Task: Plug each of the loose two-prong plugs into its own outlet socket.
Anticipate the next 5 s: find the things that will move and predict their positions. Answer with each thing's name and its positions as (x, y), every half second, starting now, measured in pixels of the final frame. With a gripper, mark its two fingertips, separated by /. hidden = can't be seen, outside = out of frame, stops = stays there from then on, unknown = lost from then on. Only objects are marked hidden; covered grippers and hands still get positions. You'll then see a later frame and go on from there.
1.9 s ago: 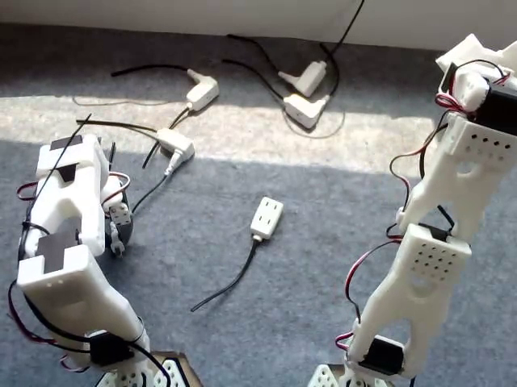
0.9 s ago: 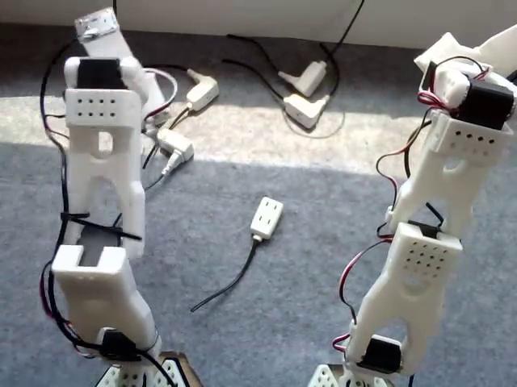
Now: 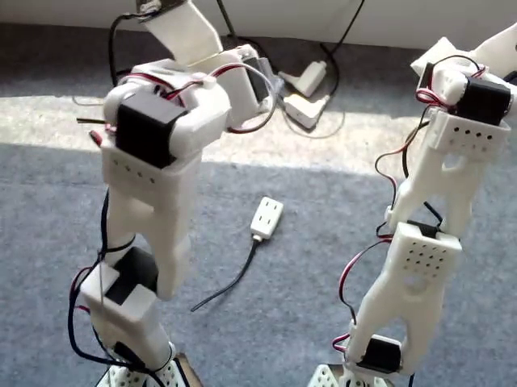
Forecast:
white two-prong plug with black cord: (269, 79) (193, 105) (188, 116) (191, 115) (195, 114) (202, 123) (209, 131) (224, 140) (235, 146) hidden hidden
left gripper: (283, 80)/(272, 87) (226, 99)/(206, 117) (199, 104)/(194, 123) (193, 102)/(194, 121) (196, 100)/(199, 120) (204, 108)/(207, 128) (213, 115)/(215, 136) (231, 120)/(236, 139) (242, 124)/(248, 143) (248, 128)/(248, 147) (254, 145)/(246, 160)
right gripper: (437, 92)/(448, 97) (420, 91)/(431, 96) (383, 88)/(396, 91) (332, 97)/(345, 97) (295, 110)/(309, 108) (274, 122)/(287, 118) (252, 134)/(266, 127) (265, 134)/(279, 127) (287, 125)/(301, 119) (334, 109)/(348, 104) (378, 95)/(393, 92)

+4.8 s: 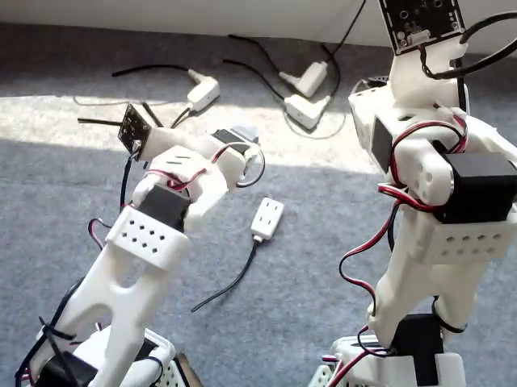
white outlet socket with black cord: (267, 219) (267, 219) (269, 222) (273, 233) (270, 235) (268, 239) (262, 248) stops
left gripper: (254, 132)/(246, 150) (255, 172)/(245, 180) (260, 205)/(247, 206) (268, 216)/(254, 218) (264, 214)/(250, 216) (268, 225)/(254, 226) (266, 225)/(252, 225) (266, 222)/(251, 223) (266, 227)/(251, 228) (265, 232)/(251, 232) (268, 236)/(253, 237)
right gripper: (376, 95)/(391, 92) (382, 95)/(397, 93) (385, 94)/(401, 94) (388, 94)/(403, 93) (407, 91)/(422, 91) (443, 87)/(458, 90) stops

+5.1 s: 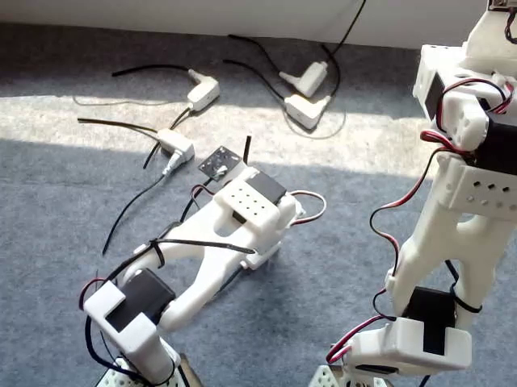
white outlet socket with black cord: (261, 252) (255, 249) (249, 247) (243, 242) (242, 228) (242, 228) (242, 228) (242, 228) hidden hidden hidden
left gripper: (269, 237)/(254, 238) (280, 236)/(250, 237) (292, 236)/(247, 236) (296, 224)/(240, 228) (264, 148)/(212, 173) (177, 44)/(145, 77) (73, 122)/(51, 137) (89, 199)/(77, 204) (89, 220)/(82, 223) (82, 225)/(77, 229) (87, 232)/(81, 235)
right gripper: (443, 87)/(458, 90) (442, 87)/(457, 90) (442, 87)/(457, 90) (441, 87)/(456, 90) (441, 87)/(456, 90) (424, 90)/(440, 95) (342, 121)/(358, 122) (266, 196)/(279, 170) (245, 248)/(251, 212) (247, 237)/(250, 214) (280, 198)/(289, 178)

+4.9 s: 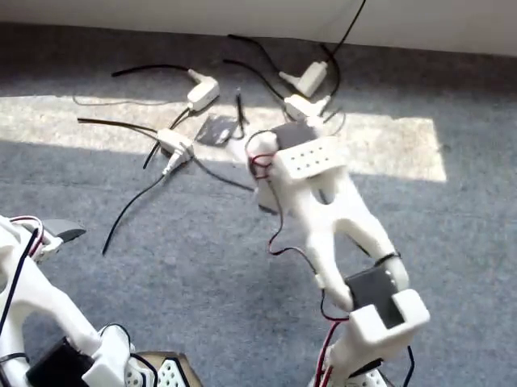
left gripper: (86, 231)/(80, 234) (91, 236)/(84, 239) (95, 238)/(91, 241) (111, 213)/(113, 217) (169, 169)/(162, 174) (169, 202)/(154, 204) (168, 232)/(149, 232) (166, 248)/(151, 247) (165, 264)/(154, 262) (164, 273)/(155, 271) (164, 273)/(155, 271)
right gripper: (272, 211)/(280, 189) (311, 144)/(324, 130) (343, 93)/(361, 85) (357, 100)/(379, 94) (398, 99)/(415, 98) (405, 150)/(421, 152) (406, 196)/(419, 201) (379, 223)/(392, 227) (353, 250)/(365, 253) (337, 268)/(349, 270) (338, 269)/(349, 271)

